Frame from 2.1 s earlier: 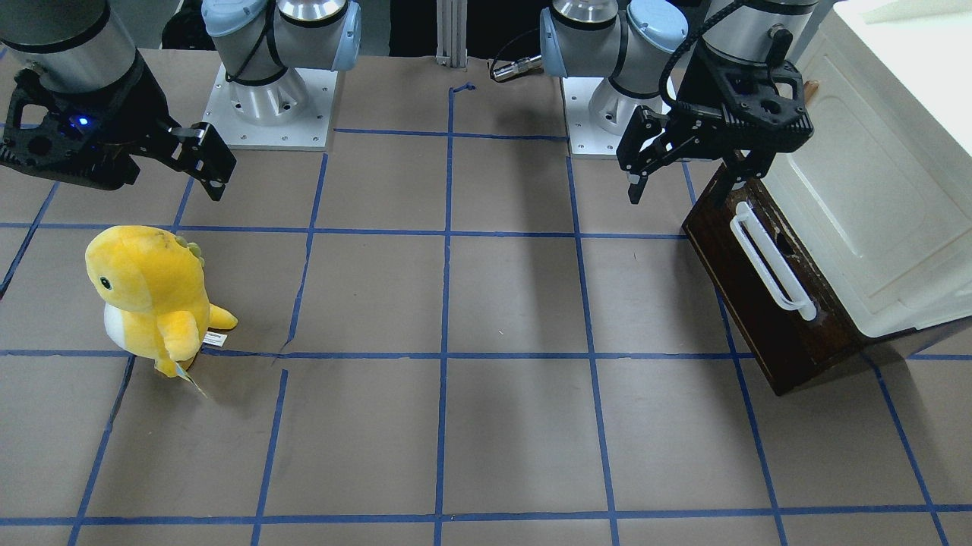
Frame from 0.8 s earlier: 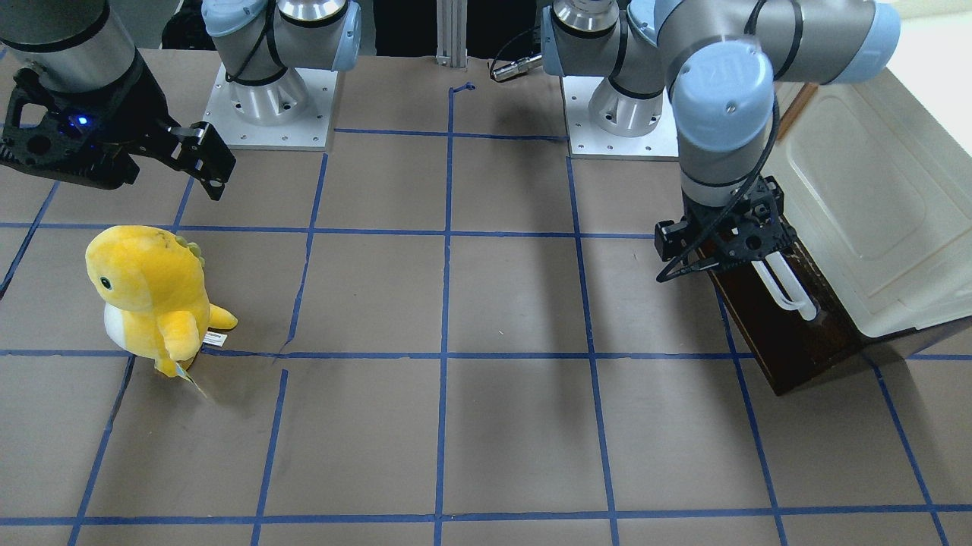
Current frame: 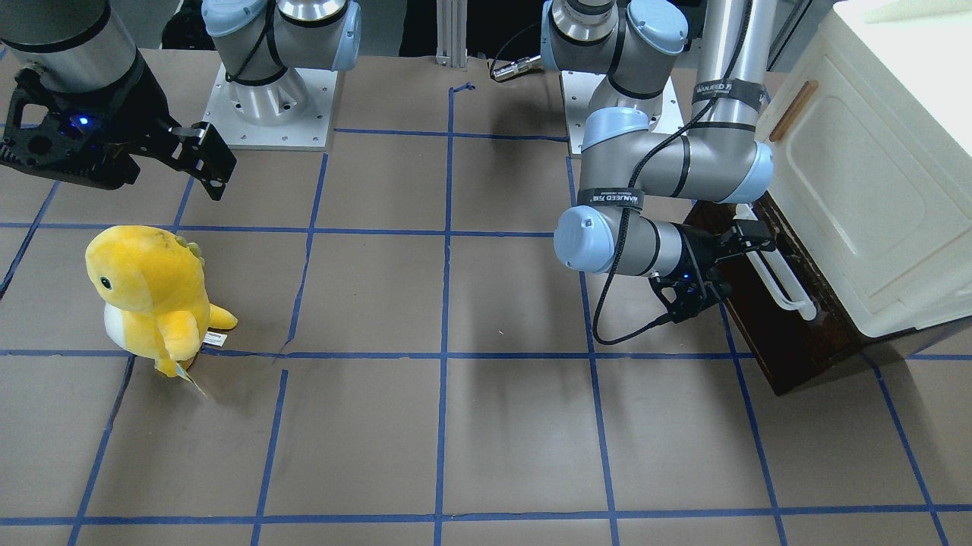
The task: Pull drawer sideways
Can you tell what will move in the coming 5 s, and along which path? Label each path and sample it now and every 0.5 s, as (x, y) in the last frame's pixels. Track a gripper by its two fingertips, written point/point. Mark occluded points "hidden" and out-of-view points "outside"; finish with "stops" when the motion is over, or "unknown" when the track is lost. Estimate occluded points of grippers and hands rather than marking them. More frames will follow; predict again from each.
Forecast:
robot's left gripper: (771, 244)/(725, 274) (773, 255)/(729, 280) (778, 262)/(740, 283) (785, 257)/(747, 279) (791, 256)/(759, 275) (787, 261)/(771, 270) (783, 265)/(770, 272) (780, 267)/(768, 274) (777, 269)/(768, 274) (767, 275)/(759, 280) (755, 283)/(746, 288)

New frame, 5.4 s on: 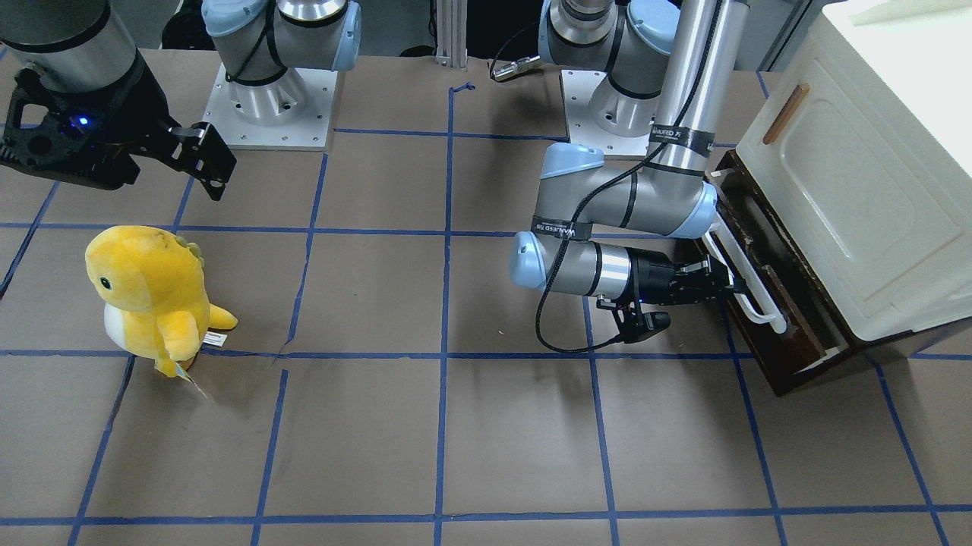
dark brown drawer with white handle: (805, 268) (798, 270) (792, 272) stops
robot's left gripper: (747, 286)/(739, 291) (739, 290)/(731, 294) (731, 293)/(723, 298) (724, 295)/(716, 299) (722, 297)/(714, 302) (721, 300)/(714, 304) (721, 300)/(714, 304) (726, 296)/(716, 301) (731, 290)/(711, 301) (737, 289)/(724, 296) (737, 291)/(725, 297)

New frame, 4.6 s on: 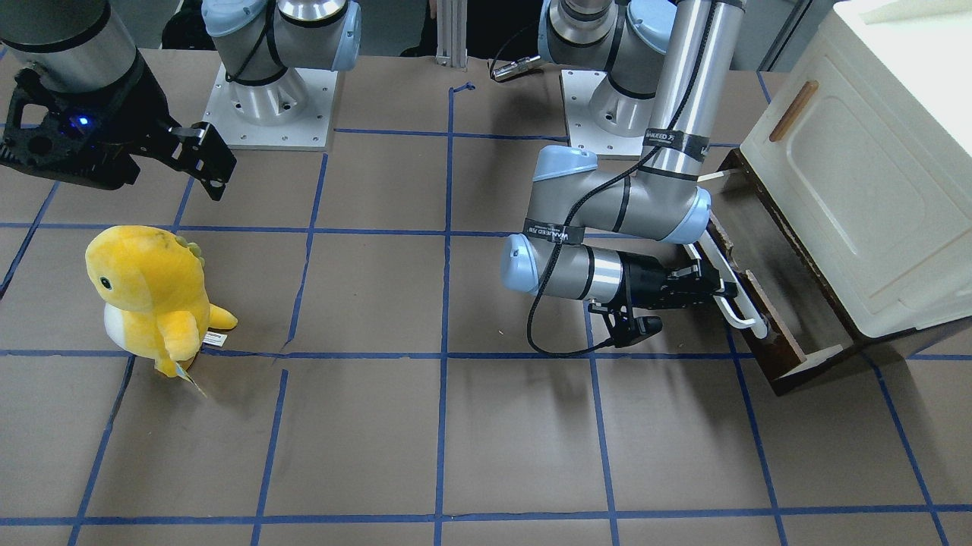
dark brown drawer with white handle: (788, 273) (788, 273) (787, 273) (785, 273) (782, 274) (777, 275) (771, 276) (767, 277) stops
robot's left gripper: (737, 290)/(725, 296) (737, 291)/(726, 297) (736, 293)/(727, 298) (734, 296)/(725, 301) (729, 297)/(720, 302) (725, 297)/(717, 302) (718, 298)/(710, 302) (714, 299)/(706, 303) (710, 299)/(701, 304) (715, 296)/(699, 304) (721, 288)/(682, 307)

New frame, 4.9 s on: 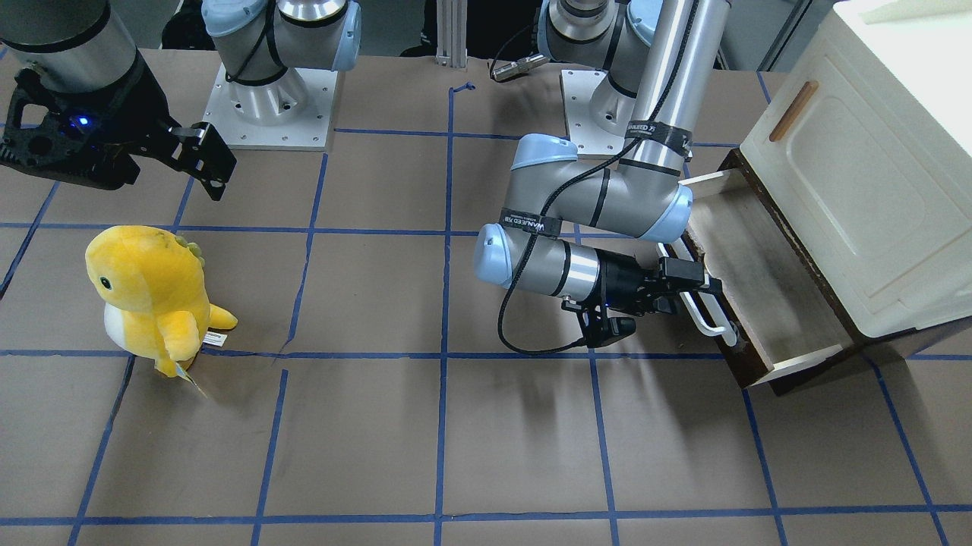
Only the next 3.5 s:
robot's left gripper: (722, 288)/(685, 307) (696, 294)/(646, 309) (681, 287)/(614, 295) (729, 243)/(649, 244) (718, 215)/(639, 209) (712, 215)/(635, 207) (714, 209)/(638, 207) (712, 207)/(638, 207)

